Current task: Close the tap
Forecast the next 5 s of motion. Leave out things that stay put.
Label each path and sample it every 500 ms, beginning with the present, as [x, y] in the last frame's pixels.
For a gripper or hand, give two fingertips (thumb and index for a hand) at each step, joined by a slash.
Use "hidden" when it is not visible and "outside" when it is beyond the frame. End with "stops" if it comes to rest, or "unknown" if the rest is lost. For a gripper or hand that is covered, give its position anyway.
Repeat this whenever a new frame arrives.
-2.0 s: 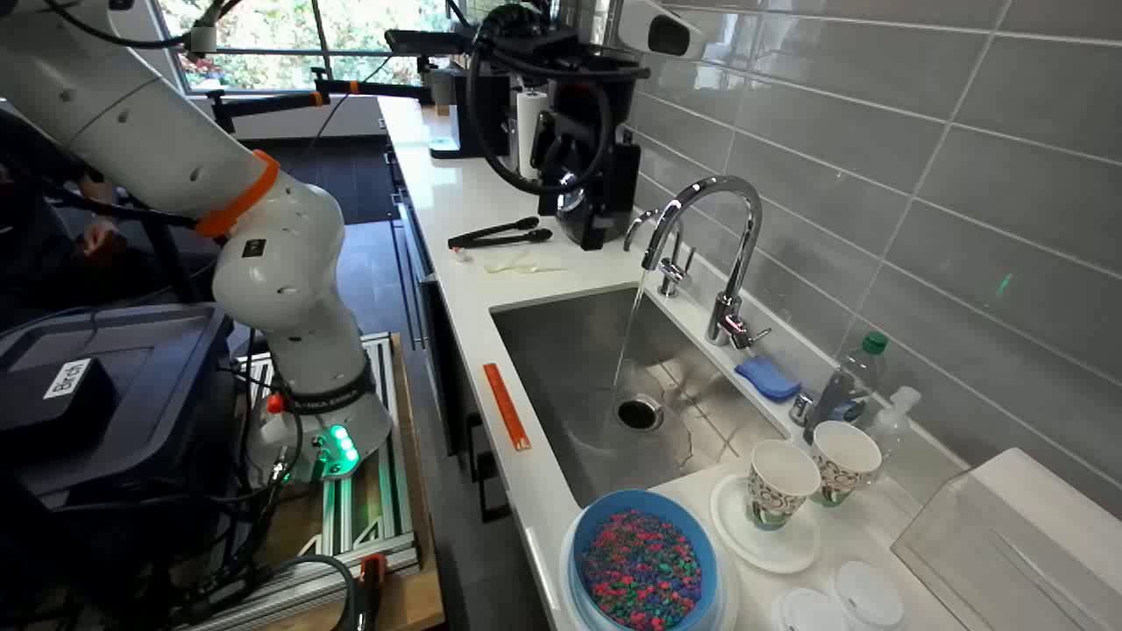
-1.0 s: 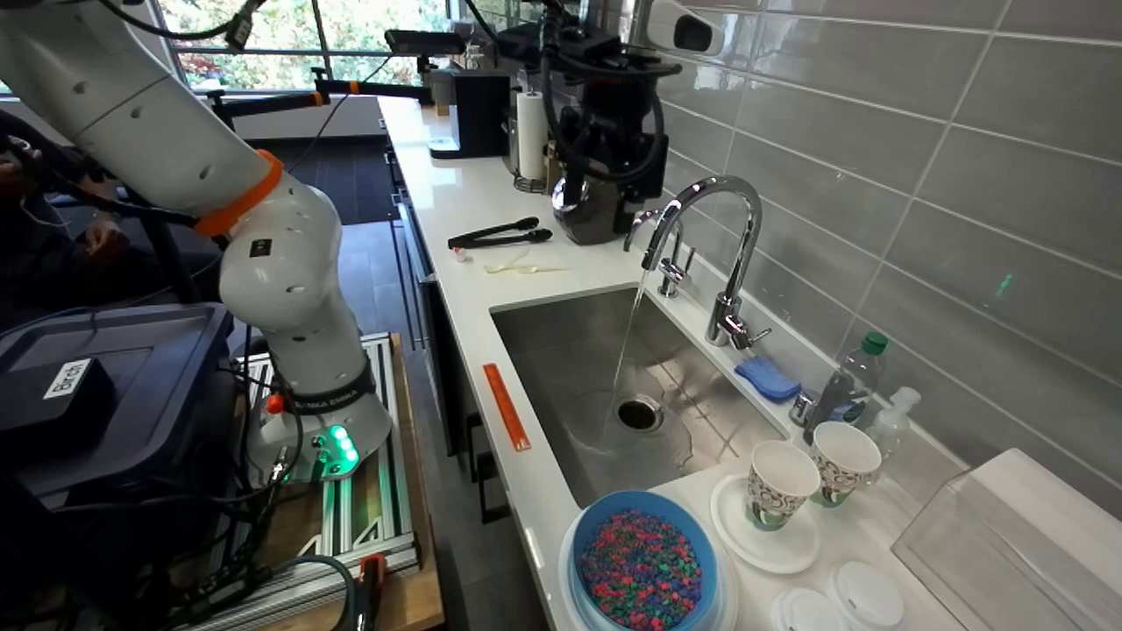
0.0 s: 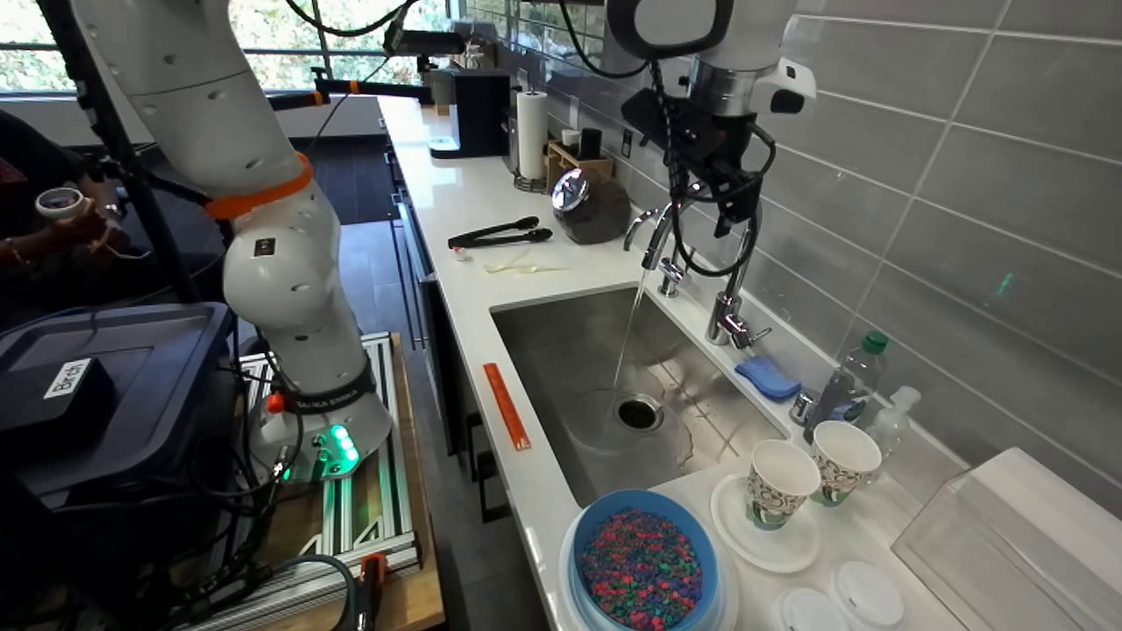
white VR controller: [63, 212] [45, 196] [27, 180] [33, 184] [55, 203] [78, 221] [42, 196] [48, 194] [61, 204] [70, 209] [71, 210]
human hand on the left: [68, 205]/[95, 216] [51, 190]/[78, 199] [33, 174]/[61, 182] [39, 179]/[67, 186] [59, 196]/[87, 203] [80, 214]/[108, 221] [47, 189]/[75, 196] [52, 187]/[80, 195] [65, 197]/[93, 204] [74, 202]/[102, 209] [75, 203]/[103, 210]
gripper: [720, 236]/[680, 203] [744, 274]/[707, 236] [742, 270]/[706, 233] [738, 280]/[707, 242] [758, 300]/[729, 260] [762, 316]/[737, 276] [762, 329]/[740, 289] [764, 329]/[741, 289] [765, 332]/[743, 293] [772, 340]/[750, 301] [775, 342]/[753, 303]

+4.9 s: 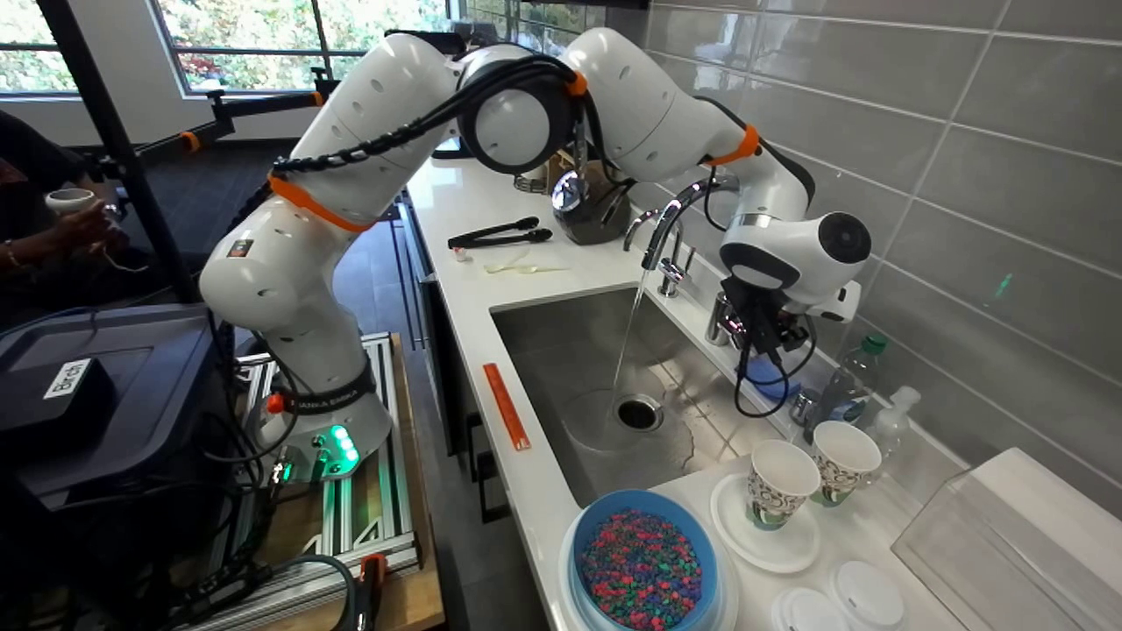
white VR controller: [72, 210] [69, 209] [65, 207] [64, 207] [60, 202] [51, 193] [41, 182] [30, 166] [21, 151] [14, 135] [14, 133]
human hand on the left: [75, 203]/[103, 210] [72, 202]/[100, 209] [69, 200]/[97, 207] [67, 200]/[95, 207] [64, 195]/[92, 203] [57, 186]/[85, 195] [46, 175]/[74, 183] [36, 159]/[64, 166] [26, 144]/[54, 151] [19, 128]/[47, 133] [19, 126]/[47, 131]
gripper: [774, 342]/[753, 303] [776, 343]/[757, 309] [773, 337]/[761, 317] [772, 338]/[762, 322] [768, 336]/[764, 331] [767, 335]/[764, 329] [766, 332]/[763, 327] [763, 330]/[759, 325] [760, 326]/[756, 322] stops

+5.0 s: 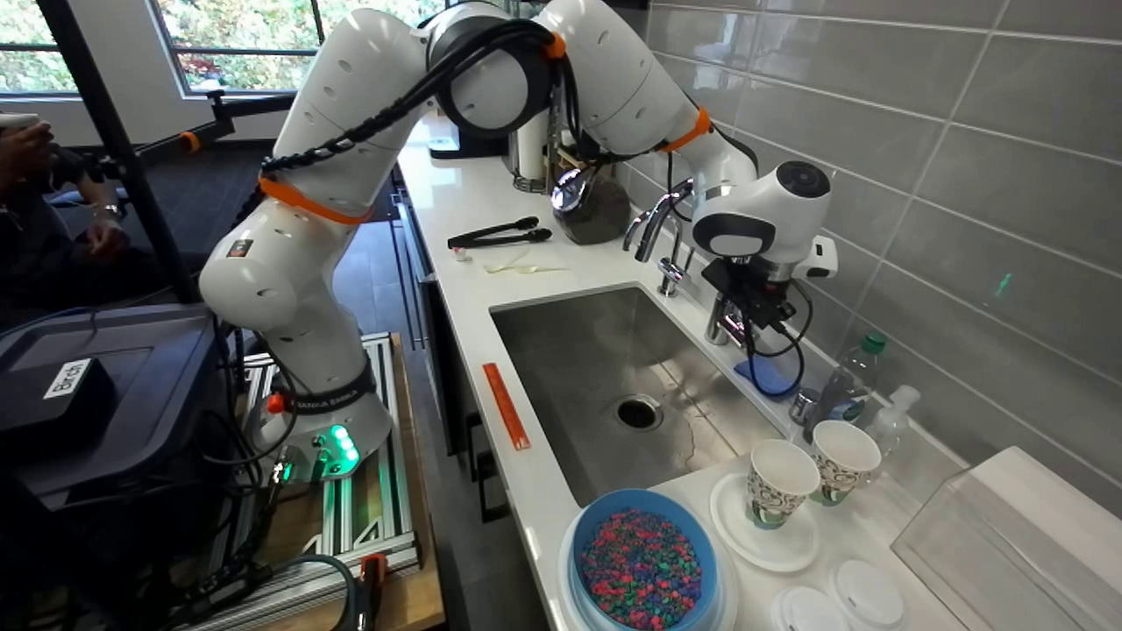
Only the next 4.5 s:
gripper: [755, 321]/[750, 317] [754, 320]/[749, 316] [753, 319]/[748, 315] [766, 286]/[745, 269] [787, 281]/[753, 252] [796, 309]/[760, 278] [761, 327]/[726, 294] [702, 333]/[667, 297] [652, 325]/[620, 290] [632, 312]/[601, 276]

